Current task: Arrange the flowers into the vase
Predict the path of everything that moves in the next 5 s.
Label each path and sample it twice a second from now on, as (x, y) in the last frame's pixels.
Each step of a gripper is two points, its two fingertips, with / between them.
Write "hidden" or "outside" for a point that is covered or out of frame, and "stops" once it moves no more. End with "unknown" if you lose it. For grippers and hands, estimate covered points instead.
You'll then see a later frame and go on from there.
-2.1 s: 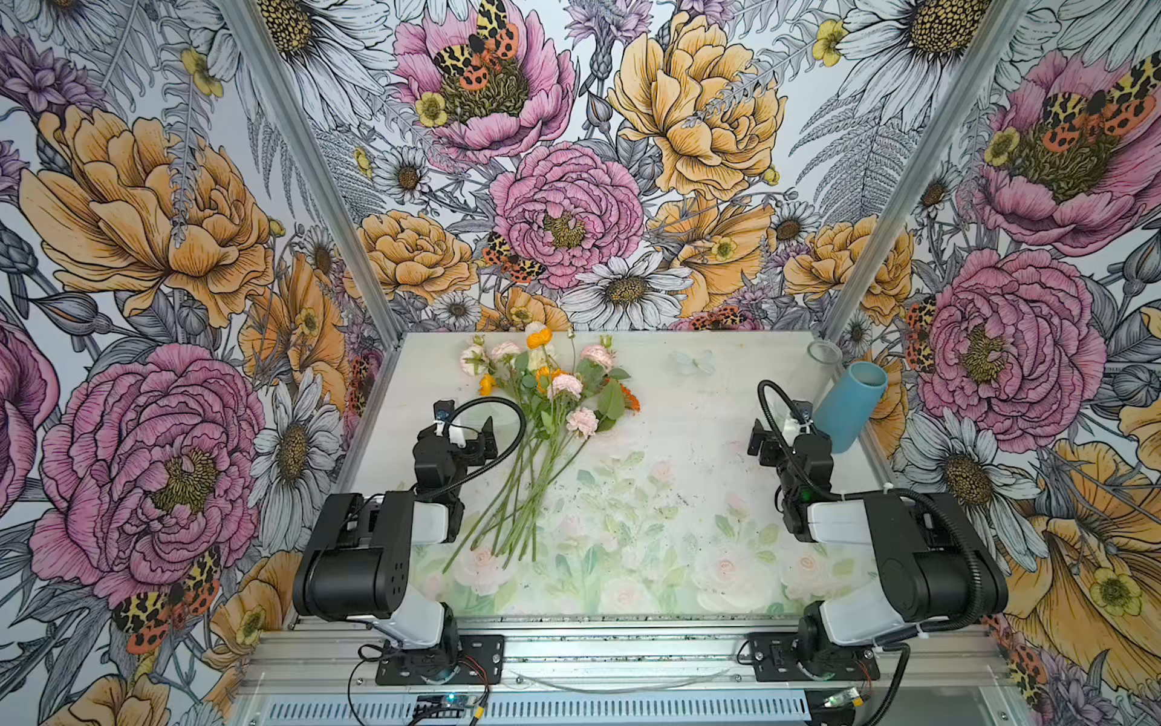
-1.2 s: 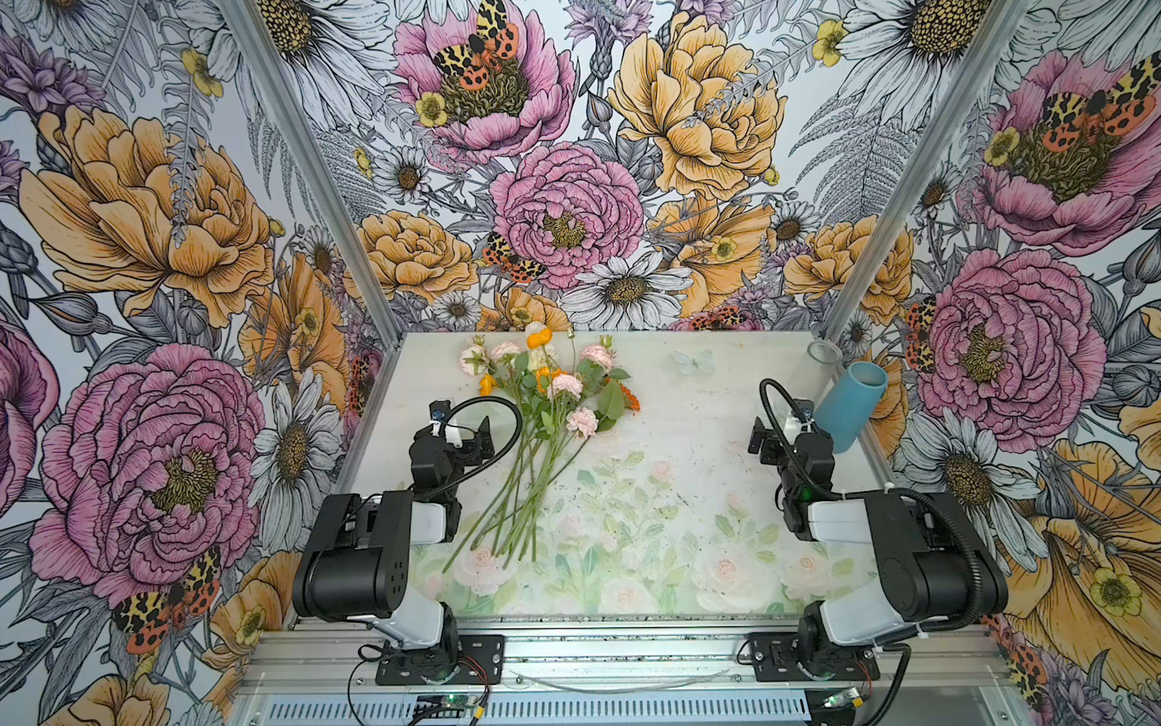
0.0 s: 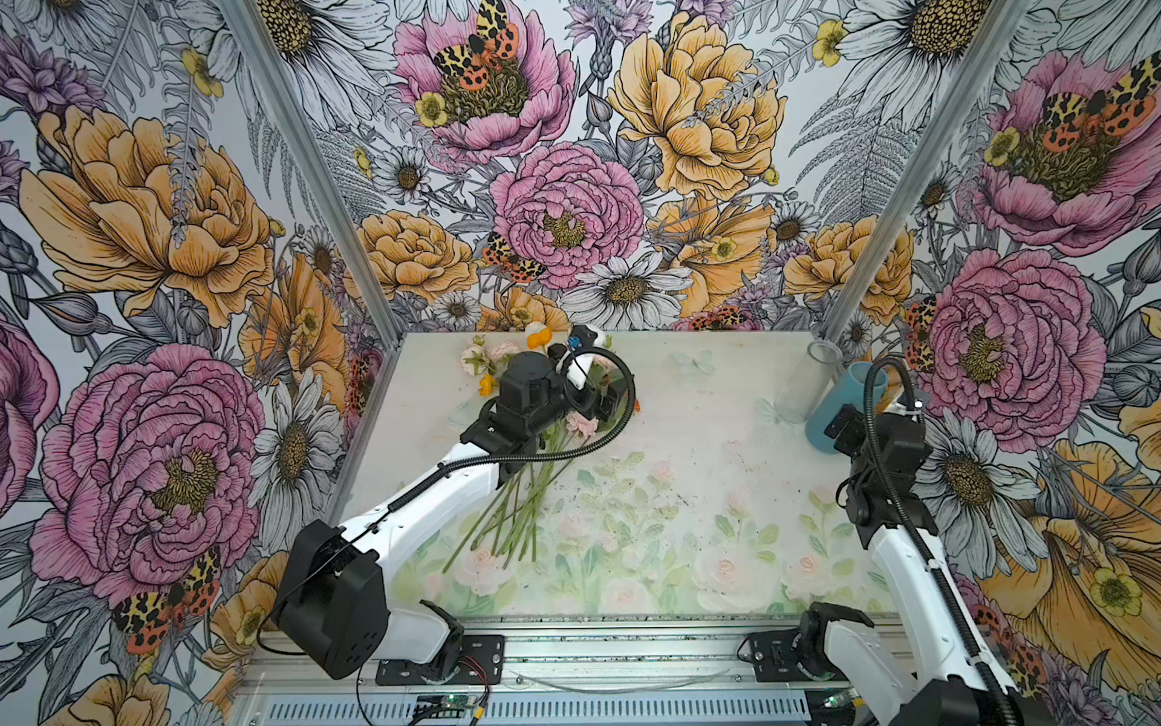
blue vase: (849, 405) (849, 405) (849, 405) (849, 405) (849, 405) (849, 405) (849, 405) (847, 406) (842, 412) (821, 422) (750, 429)
robot's left gripper: (592, 348)/(632, 377) (624, 381)/(654, 418) (623, 380)/(653, 416) (625, 385)/(655, 420) (629, 388)/(658, 423) (630, 389)/(659, 425) (631, 390)/(660, 425) (631, 390)/(660, 426) (633, 392)/(661, 427) (633, 392)/(662, 427) (624, 385)/(654, 418)
robot's right gripper: (848, 407)/(902, 433) (862, 389)/(917, 414) (854, 382)/(908, 404) (847, 381)/(899, 400) (841, 381)/(892, 398) (840, 379)/(887, 396) (842, 380)/(883, 394) (841, 388)/(883, 403) (832, 398)/(875, 412) (821, 402)/(863, 415) (739, 406)/(777, 406)

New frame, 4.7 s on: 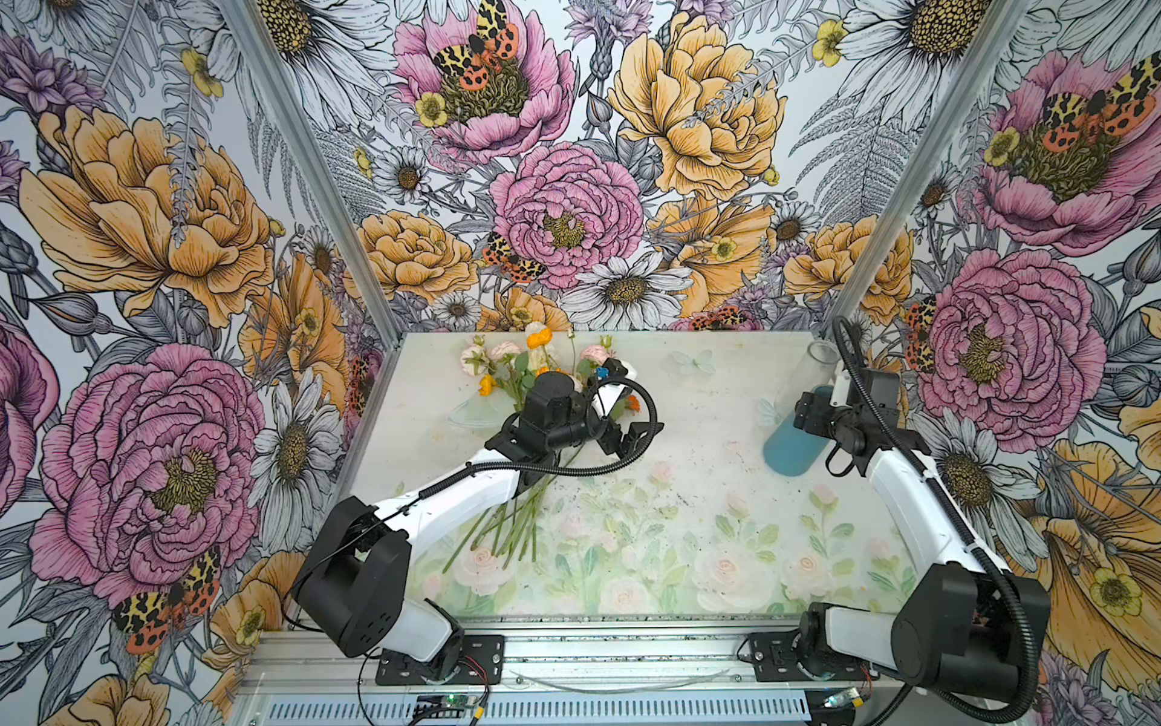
blue vase: (804, 430) (703, 429) (667, 443) (640, 461) (638, 466) stops
robot's left gripper: (632, 390)/(661, 425) (611, 373)/(643, 403) (552, 343)/(589, 358) (533, 350)/(571, 359) (535, 351)/(572, 359) (537, 353)/(572, 360) (531, 351)/(568, 358) (522, 407)/(553, 412) (529, 482)/(548, 484) (541, 466)/(555, 468) (542, 468)/(551, 469)
robot's right gripper: (798, 404)/(839, 414) (692, 410)/(726, 401) (635, 443)/(665, 423) (621, 453)/(650, 428) (624, 456)/(653, 431) (625, 460)/(660, 429) (632, 441)/(669, 408) (666, 393)/(708, 364) (661, 439)/(695, 406) stops

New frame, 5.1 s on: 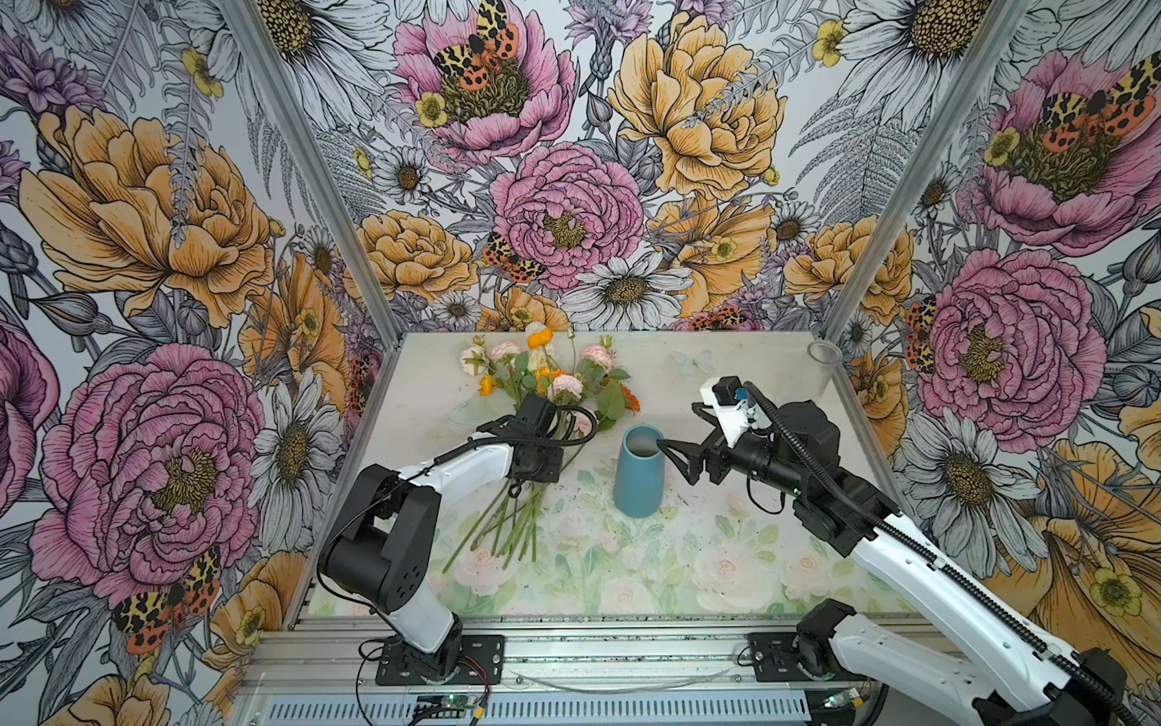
pink flower stem with two blooms: (551, 445) (551, 436) (542, 416) (561, 345) (616, 284) (633, 325) (641, 366) (645, 384) (643, 397) stops
robot's left gripper: (544, 469)/(551, 470) (551, 464)/(552, 465) (541, 445)/(542, 445) (562, 388)/(563, 388) (630, 329)/(632, 330) (640, 372)/(641, 372) (644, 414)/(645, 415) (646, 429)/(648, 430) (637, 428)/(652, 438) (531, 392)/(553, 392) (557, 453)/(567, 454)
robot's right gripper: (659, 441)/(692, 407) (659, 442)/(692, 408) (659, 441)/(692, 408) (665, 432)/(702, 403) (679, 424)/(719, 400) (683, 422)/(723, 398) (682, 423)/(721, 398) (681, 424)/(720, 399) (681, 424)/(719, 399) (681, 431)/(719, 407) (685, 473)/(716, 447)

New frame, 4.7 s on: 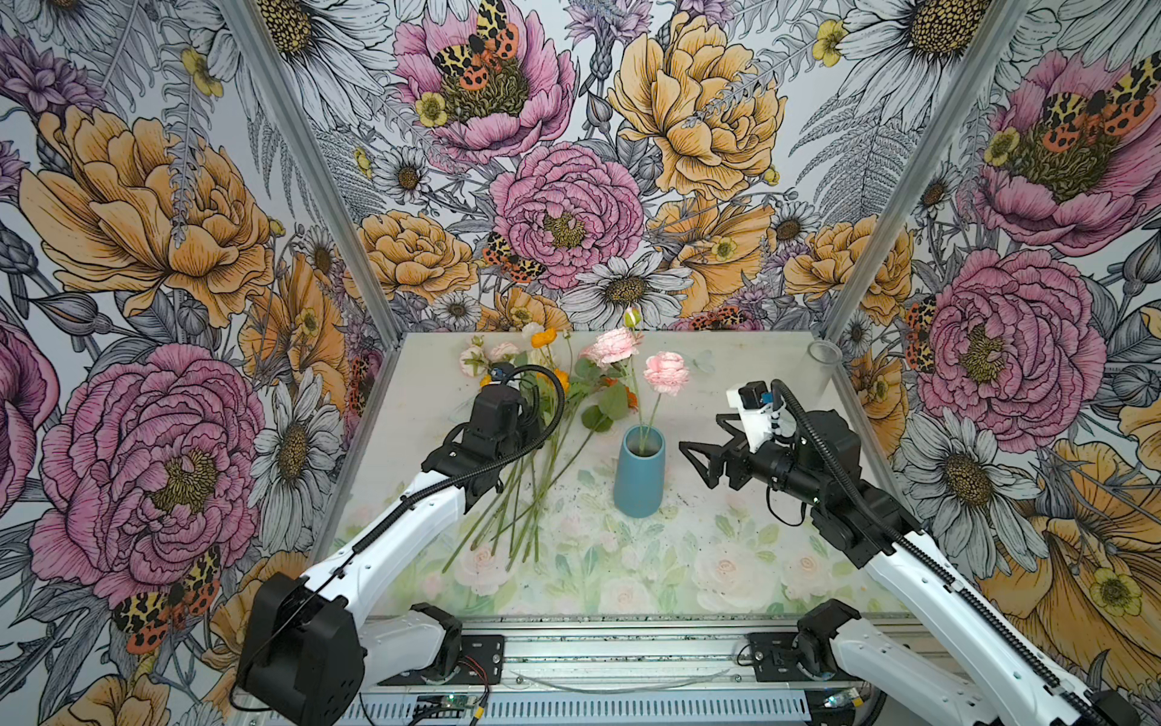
leafy pink rose stem: (566, 427) (567, 429) (567, 431) (568, 432) (568, 432) (568, 432) (566, 431) (551, 395) (519, 312) (542, 218) (577, 192)
orange flower stem: (542, 432) (539, 433) (535, 435) (534, 435) (537, 434) (537, 434) (538, 433) (541, 439) (548, 456) stops
robot's left gripper: (523, 413)/(540, 412) (567, 448)/(577, 449) (565, 437)/(575, 439) (558, 435)/(569, 438) (556, 430)/(567, 433) (559, 431)/(569, 433) (562, 437)/(564, 437) (567, 400)/(569, 400) (519, 365)/(521, 365) (572, 337)/(574, 338) (610, 308)/(612, 309)
robot's right gripper: (681, 444)/(716, 419) (683, 488)/(711, 463) (683, 499)/(710, 475) (683, 499)/(709, 475) (683, 501)/(709, 477) (683, 501)/(709, 477) (682, 501)/(708, 478) (681, 490)/(707, 466) (681, 479)/(709, 456) stops

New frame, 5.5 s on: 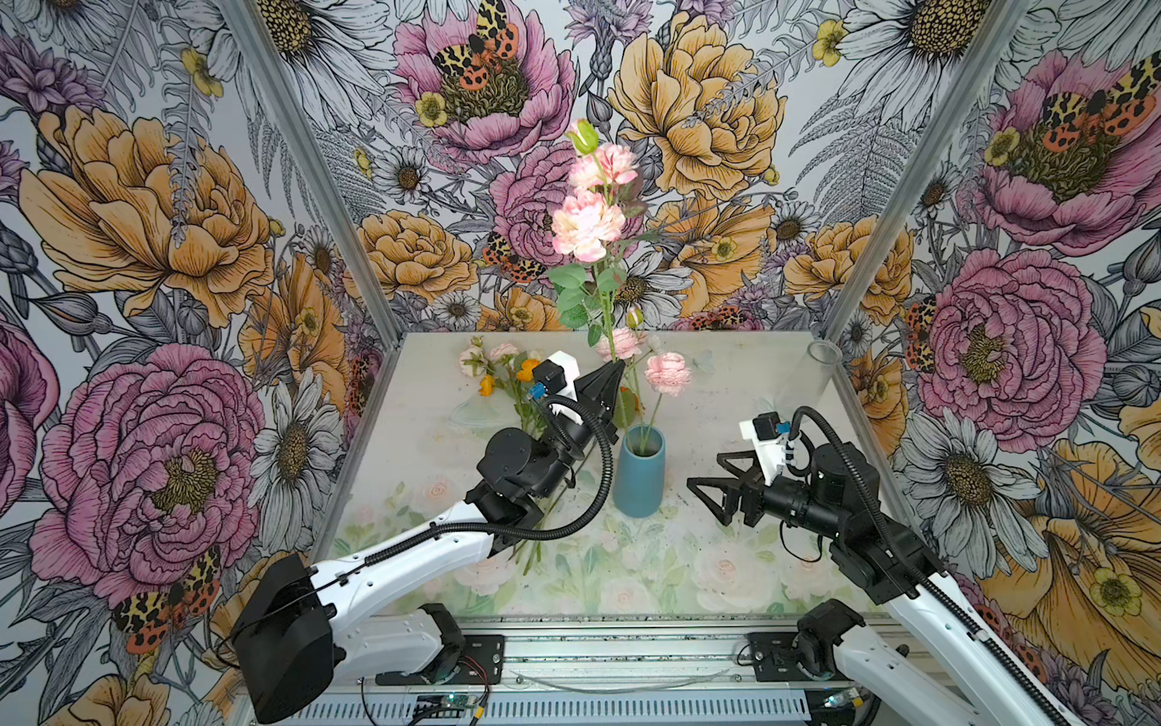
leafy pink rose stem: (602, 276) (636, 329) (640, 347) (595, 352) (561, 364) stops
robot's left gripper: (621, 361)/(623, 362) (650, 414)/(652, 416) (639, 417)/(643, 420) (630, 419)/(651, 433) (590, 399)/(633, 422) (570, 412)/(614, 440) (533, 435)/(549, 436) (559, 472)/(571, 474) (553, 478)/(568, 481) (552, 480)/(561, 482) (550, 475)/(553, 475)
robot's right gripper: (688, 481)/(717, 459) (688, 482)/(717, 460) (688, 484)/(717, 461) (686, 484)/(715, 461) (685, 484)/(714, 461) (689, 480)/(717, 454) (685, 491)/(710, 467) (682, 503)/(707, 483) stops

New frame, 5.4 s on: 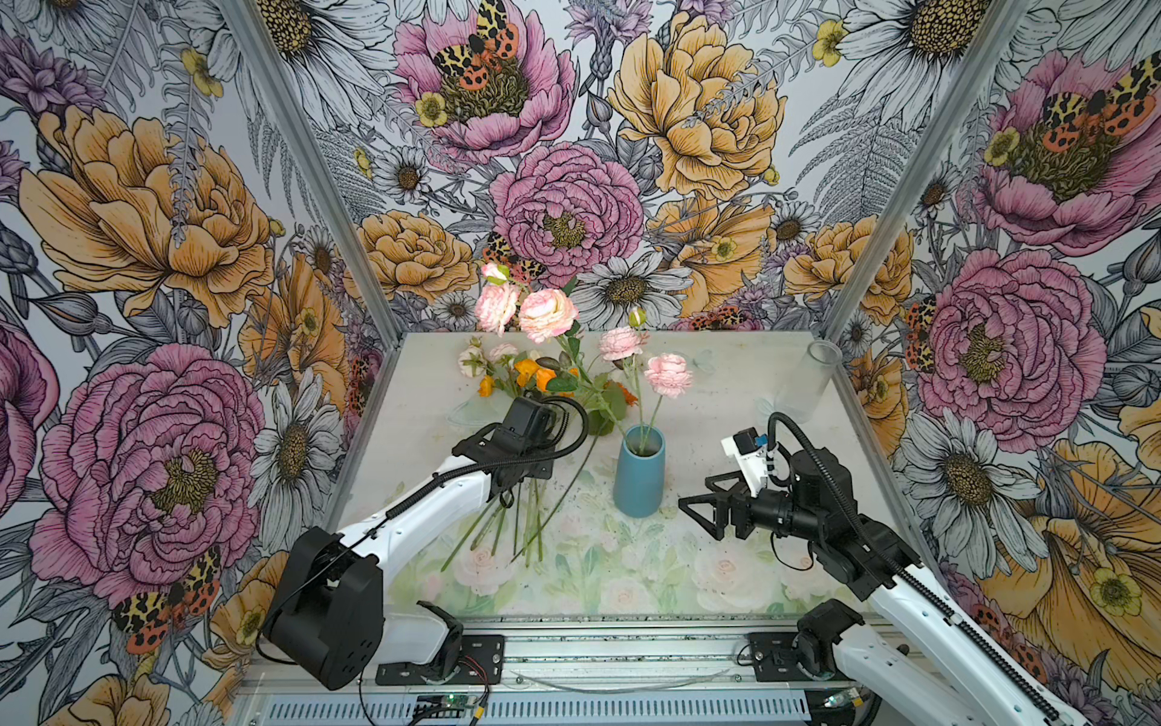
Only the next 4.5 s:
orange flower stem: (526, 446) (495, 408) (372, 345) (505, 232) (642, 241) (732, 303) (746, 321) (746, 318) (730, 302) (714, 347)
robot's left gripper: (535, 452)/(537, 453) (498, 418)/(500, 418) (402, 402)/(404, 401) (467, 316)/(470, 317) (633, 343)/(635, 345) (669, 388)/(671, 390) (680, 389)/(681, 391) (687, 385)/(689, 386) (689, 369)/(690, 370) (693, 389)/(694, 390)
robot's right gripper: (680, 502)/(705, 483) (679, 495)/(704, 476) (683, 483)/(708, 459) (687, 477)/(711, 450) (689, 480)/(713, 453) (688, 483)/(712, 456) (688, 483)/(712, 456) (687, 488)/(712, 461) (686, 487)/(711, 460) (683, 478)/(709, 453)

